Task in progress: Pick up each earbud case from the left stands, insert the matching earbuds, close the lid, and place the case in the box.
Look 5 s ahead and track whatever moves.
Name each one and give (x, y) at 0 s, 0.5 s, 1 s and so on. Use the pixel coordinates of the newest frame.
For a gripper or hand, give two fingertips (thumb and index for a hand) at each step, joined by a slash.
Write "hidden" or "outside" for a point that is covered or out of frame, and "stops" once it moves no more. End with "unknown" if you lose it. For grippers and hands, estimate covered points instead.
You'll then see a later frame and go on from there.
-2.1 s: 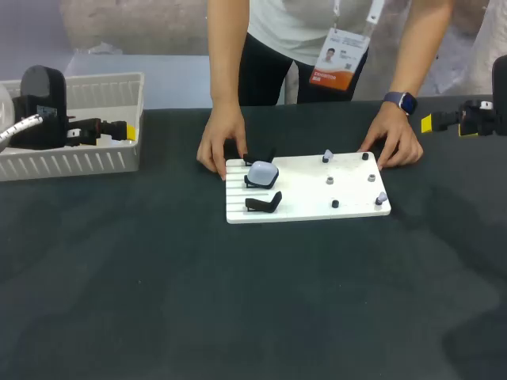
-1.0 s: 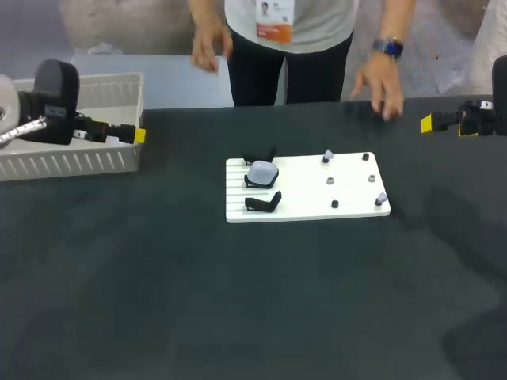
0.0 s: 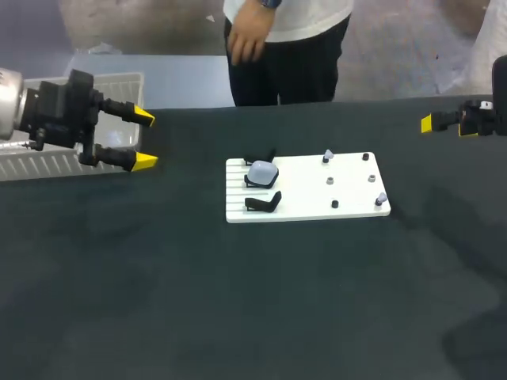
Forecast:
lavender earbud case: (262, 173) (262, 173) (262, 173) (262, 173) (262, 173) (262, 173) (263, 173) (263, 173) (263, 173) (261, 170) (259, 163)
hand on the right: (230, 51)/(234, 65) (338, 60)/(345, 78) (319, 49)/(322, 69) (331, 57)/(336, 76) (327, 55)/(331, 74) (334, 53)/(341, 70) (308, 42)/(313, 60) (275, 33)/(278, 55) outside outside outside
robot's left gripper: (152, 122)/(154, 159) (175, 130)/(178, 166) (222, 141)/(224, 175) (250, 147)/(253, 179) (257, 155)/(260, 186) (259, 163)/(261, 187) (261, 170)/(261, 184) (263, 170)/(263, 183) (265, 172)/(265, 184) (265, 176)/(264, 183) (262, 165)/(261, 173)

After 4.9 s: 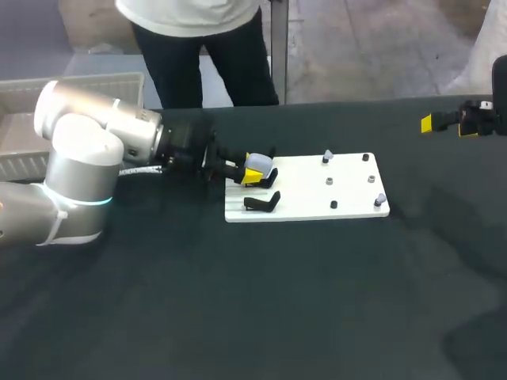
lavender earbud case: (258, 165) (263, 152) (268, 142) (291, 137) (303, 133) (302, 131) (295, 128) (291, 128) (299, 126) stops
robot's left gripper: (261, 168)/(261, 176) (265, 152)/(265, 160) (271, 144)/(272, 152) (294, 138)/(296, 148) (307, 136)/(308, 145) (309, 138)/(310, 148) (298, 130)/(300, 139) (294, 132)/(296, 141) (305, 131)/(306, 140) stops
robot's right gripper: (425, 128)/(460, 131) (421, 131)/(457, 133) (368, 142)/(402, 137) (329, 145)/(361, 137) (317, 142)/(346, 134) (319, 132)/(347, 125) (343, 144)/(375, 135) (367, 178)/(406, 168) (370, 183)/(412, 173) (376, 193)/(420, 180) (363, 208)/(404, 191)

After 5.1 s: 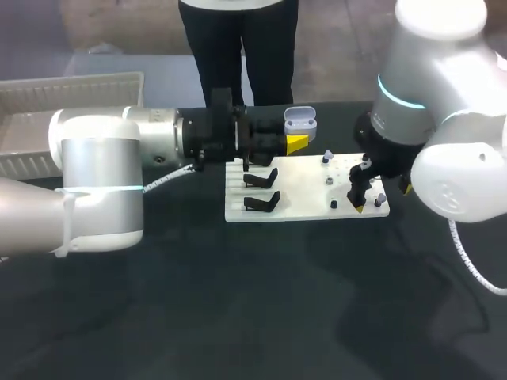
lavender earbud: (381, 199) (381, 199) (381, 199) (382, 190) (383, 182) (381, 169) (376, 151) (372, 142) (362, 136) (352, 131) (337, 121)
robot's right gripper: (361, 209)/(402, 191) (372, 207)/(395, 197) (376, 206)/(392, 199) (377, 205)/(390, 200) (380, 193)/(387, 190) (376, 167)/(384, 164) (370, 152)/(379, 148) (369, 149)/(378, 146) (359, 137)/(370, 138) (352, 136)/(362, 138) (336, 123)/(345, 125)

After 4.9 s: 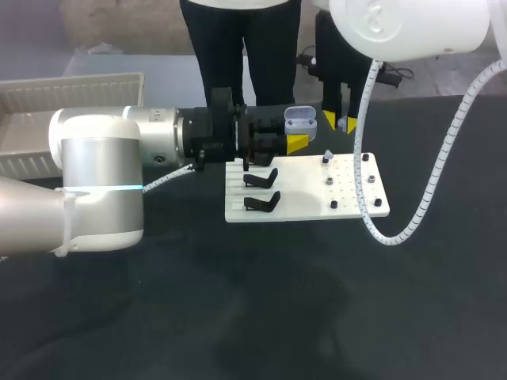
lavender earbud: (342, 124) (318, 110) (309, 112) (305, 114) (306, 115) (307, 116) (307, 120) stops
robot's right gripper: (341, 127)/(350, 130) (317, 112)/(327, 115) (306, 115)/(315, 117) (304, 115)/(313, 117) (307, 117)/(316, 119) (306, 118)/(315, 121) (306, 121)/(315, 124) (296, 117)/(322, 123) (300, 106)/(360, 110) (317, 115)/(380, 119) (329, 103)/(390, 109)

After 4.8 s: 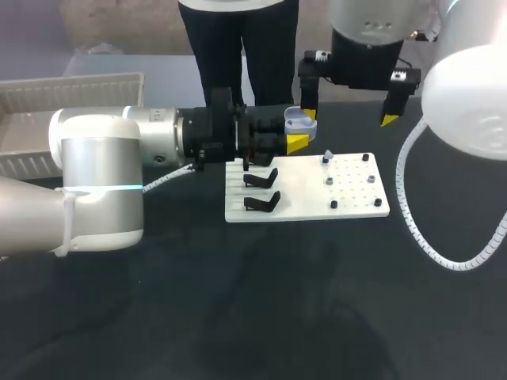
robot's right gripper: (319, 117)/(383, 121) (351, 90)/(410, 99) (352, 100)/(401, 114) (332, 133)/(376, 143) (319, 148)/(361, 160) (311, 152)/(352, 166) (314, 153)/(343, 163) (317, 155)/(336, 162) (320, 156)/(336, 163) (322, 157)/(336, 162) (325, 159)/(332, 162)

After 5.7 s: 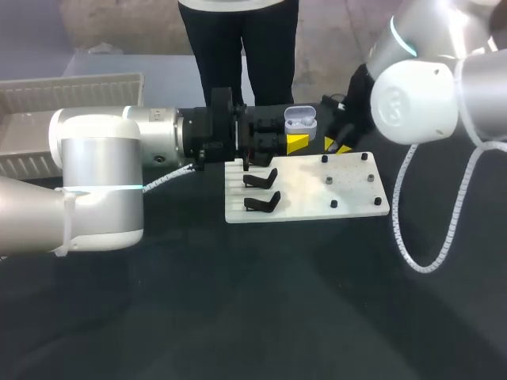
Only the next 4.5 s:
lavender earbud: (333, 148) (357, 141) (363, 132) (337, 123) (328, 121) (319, 118) (310, 116) (303, 115) (297, 115) (297, 116)
robot's right gripper: (329, 149)/(336, 152) (352, 142)/(360, 144) (358, 136)/(367, 136) (332, 127)/(341, 124) (312, 119)/(320, 115) (308, 115)/(316, 112) (306, 114)/(314, 111) (296, 116)/(304, 112) stops

